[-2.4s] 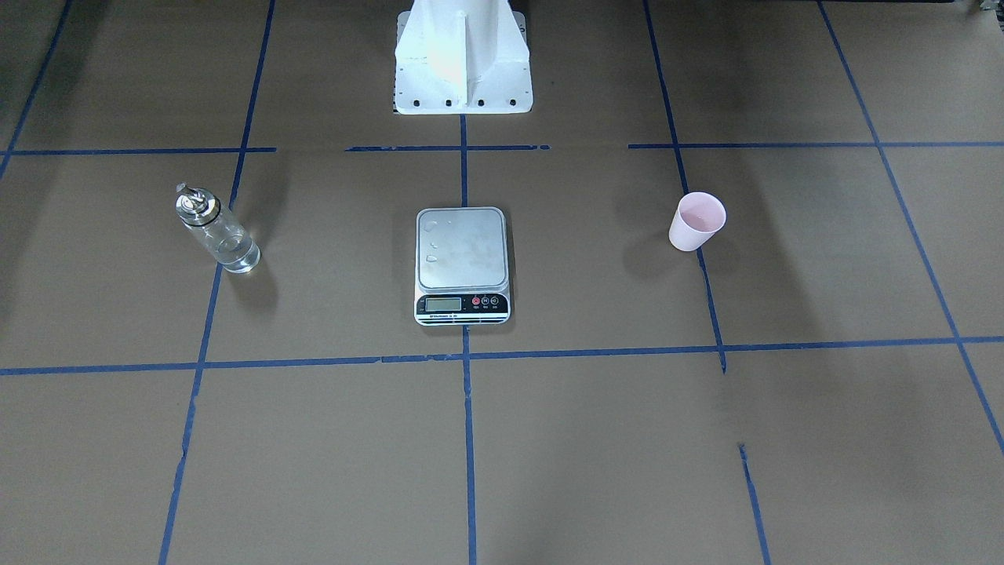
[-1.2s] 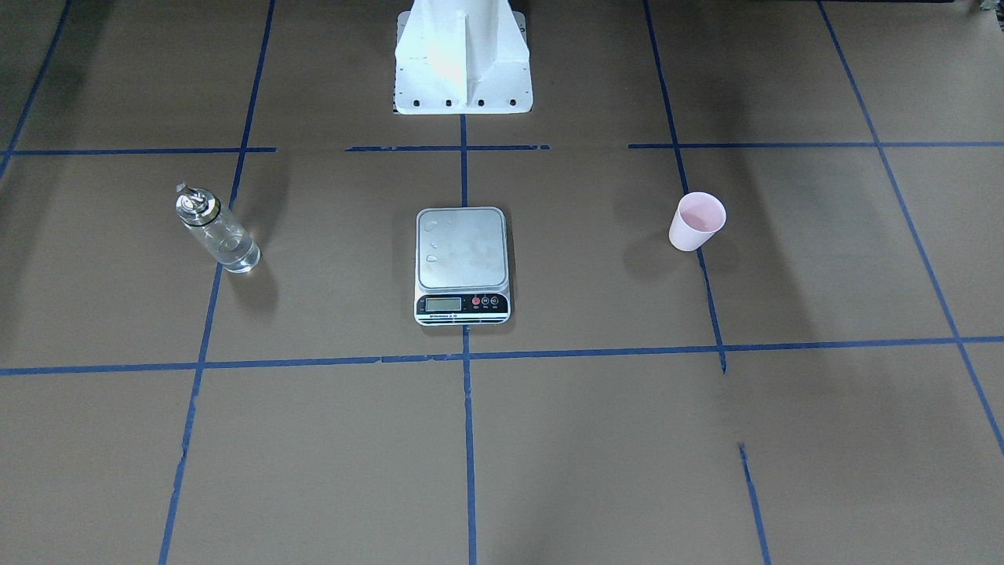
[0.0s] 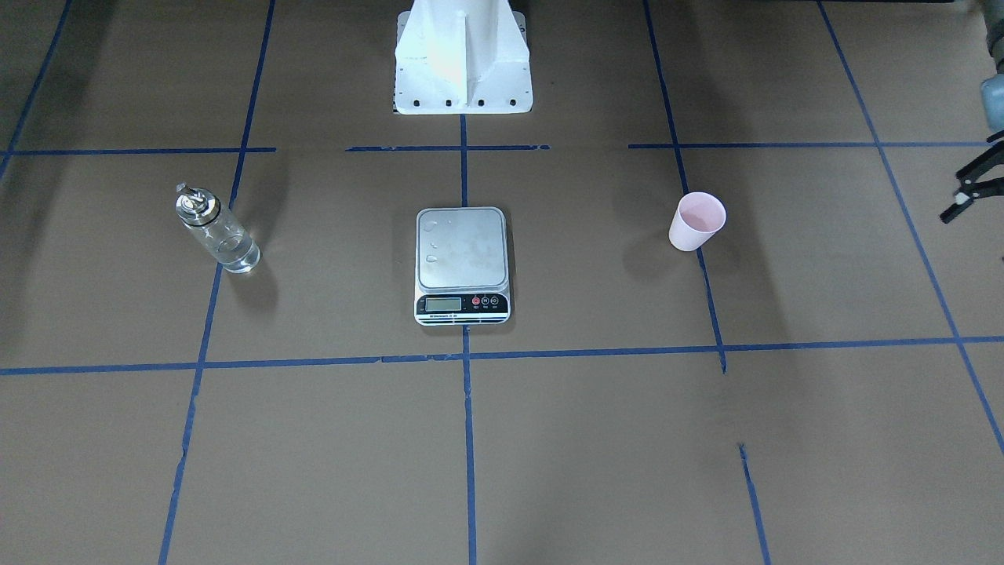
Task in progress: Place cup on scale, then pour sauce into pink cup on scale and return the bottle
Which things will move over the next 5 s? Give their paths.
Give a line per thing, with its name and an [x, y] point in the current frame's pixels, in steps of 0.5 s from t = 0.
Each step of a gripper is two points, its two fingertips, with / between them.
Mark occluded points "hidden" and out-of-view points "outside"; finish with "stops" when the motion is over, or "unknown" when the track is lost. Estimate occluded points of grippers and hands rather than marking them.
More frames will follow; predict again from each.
pink cup: [696, 221] [696, 221] [696, 221] [696, 221] [684, 219] [669, 215] [653, 212] [532, 213] [486, 222] [463, 232] [463, 232]
robot's left gripper: outside/[946, 226] [858, 238]/[806, 210] [776, 220]/[729, 213] [751, 215]/[714, 211] [735, 211]/[701, 206] [714, 210]/[713, 210] [682, 207]/[680, 207] [555, 205]/[554, 205] [492, 220]/[490, 220] [485, 226]/[483, 226] [493, 229]/[476, 228]

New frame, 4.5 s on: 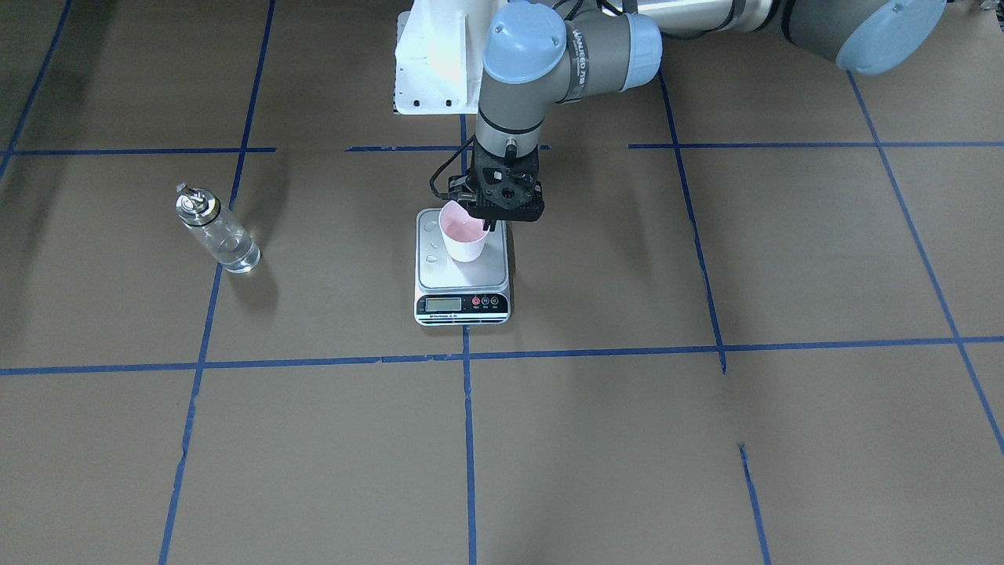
robot's left gripper: [485, 226]/[483, 226] [492, 229]/[477, 228] [535, 223]/[481, 215] [696, 222]/[630, 206] [951, 224]/[878, 212] outside outside stops
robot's right gripper: outside outside outside outside outside [92, 193]/[27, 219] [206, 146]/[140, 160] [250, 141]/[186, 150] [267, 154]/[207, 162] [268, 182]/[212, 191] [257, 197]/[200, 204]

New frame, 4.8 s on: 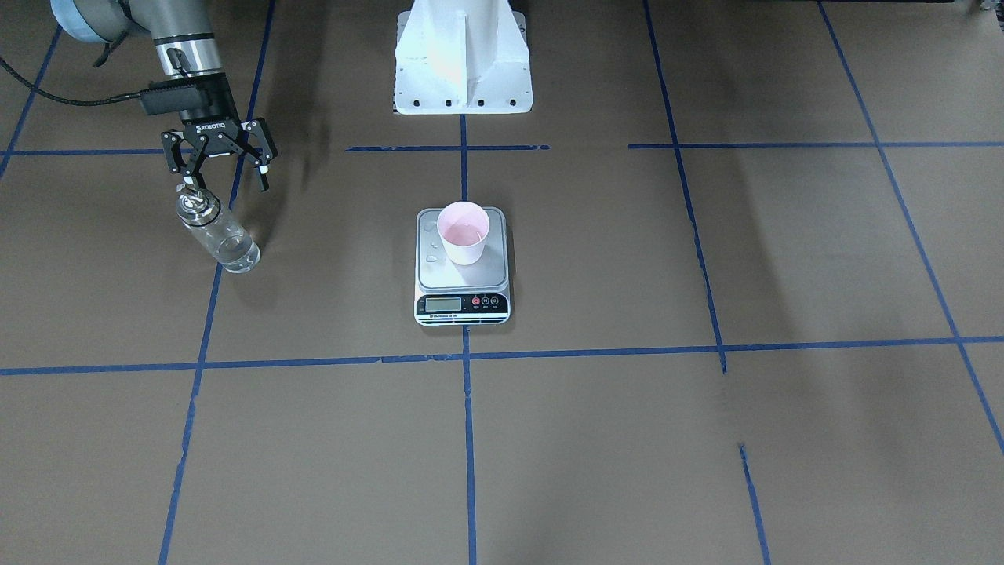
clear glass bottle with metal spout: [220, 231] [220, 231] [220, 231] [220, 231] [220, 231] [221, 231] [223, 231] [224, 231] [223, 234] [228, 237] [270, 234]
robot's right gripper: [264, 190]/[208, 198] [251, 203]/[193, 210] [241, 213]/[181, 219] [235, 218]/[174, 224] [237, 223]/[177, 228] [266, 240]/[207, 246] [255, 248]/[212, 252] [248, 246]/[205, 250] [251, 249]/[204, 255] [259, 254]/[210, 261] [285, 266]/[236, 270]

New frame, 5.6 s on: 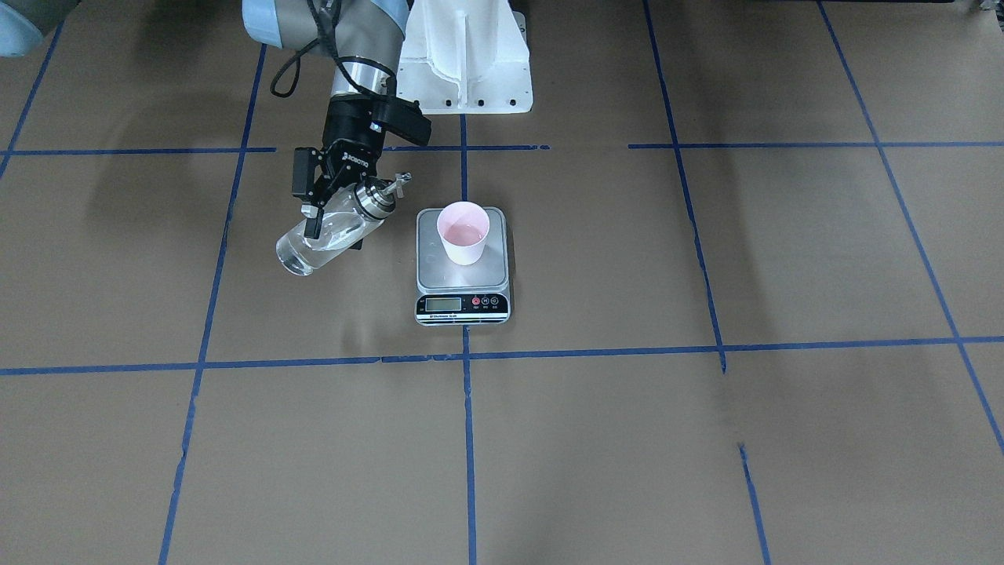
clear glass bottle with metal spout: [336, 228] [334, 229] [332, 230] [334, 230] [337, 228] [341, 226] [342, 226] [342, 226] [342, 226] [343, 226] [355, 222]
robot's right gripper: [350, 248]/[312, 239] [345, 250]/[322, 236] [331, 253]/[317, 235] [337, 254]/[328, 234] [340, 252]/[334, 231] stops

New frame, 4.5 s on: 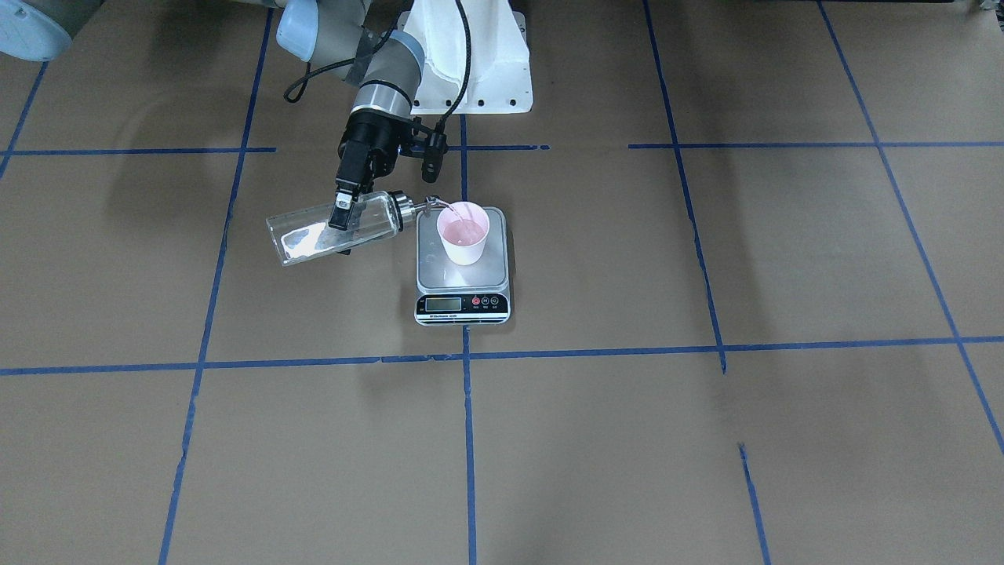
clear glass bottle with metal spout: [342, 226] [355, 223] [367, 219] [377, 215] [367, 200] [341, 197] [291, 213] [241, 228] [217, 239] [217, 245] [218, 252]
robot's right gripper: [340, 251]/[337, 229] [344, 250]/[339, 228] [376, 247]/[351, 233] [396, 233]/[356, 228] [391, 214]/[344, 213] [358, 228]/[311, 230] [288, 249]/[244, 246] [242, 252]/[199, 251] [246, 261]/[203, 260] [247, 270]/[204, 268] [242, 272]/[200, 270]

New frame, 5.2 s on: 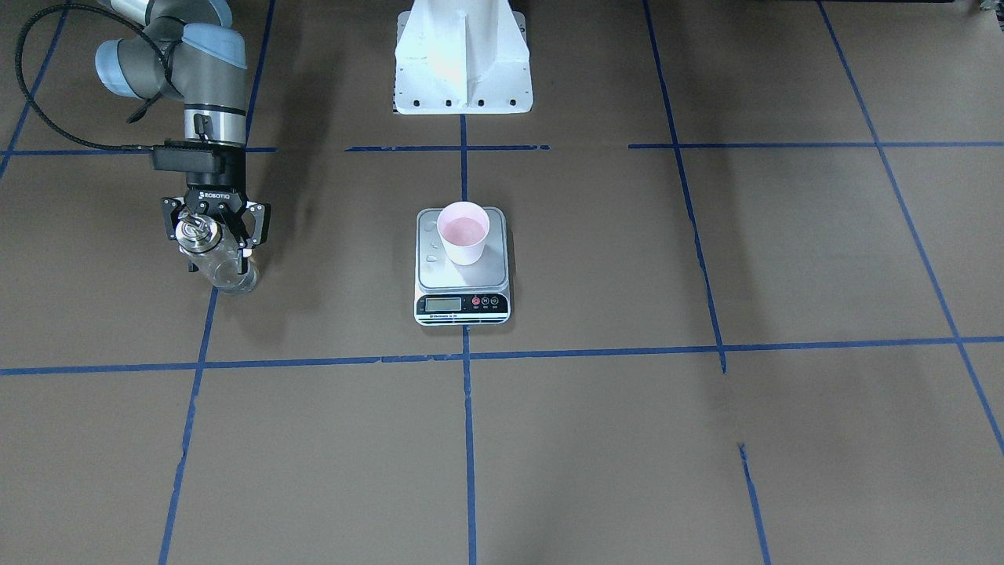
robot's right gripper: [241, 273]/[198, 271] [249, 270]/[189, 266] [251, 269]/[190, 266] [265, 256]/[206, 255] [264, 238]/[206, 238] [218, 220]/[155, 220] [142, 252]/[72, 256] [62, 261]/outside outside outside outside

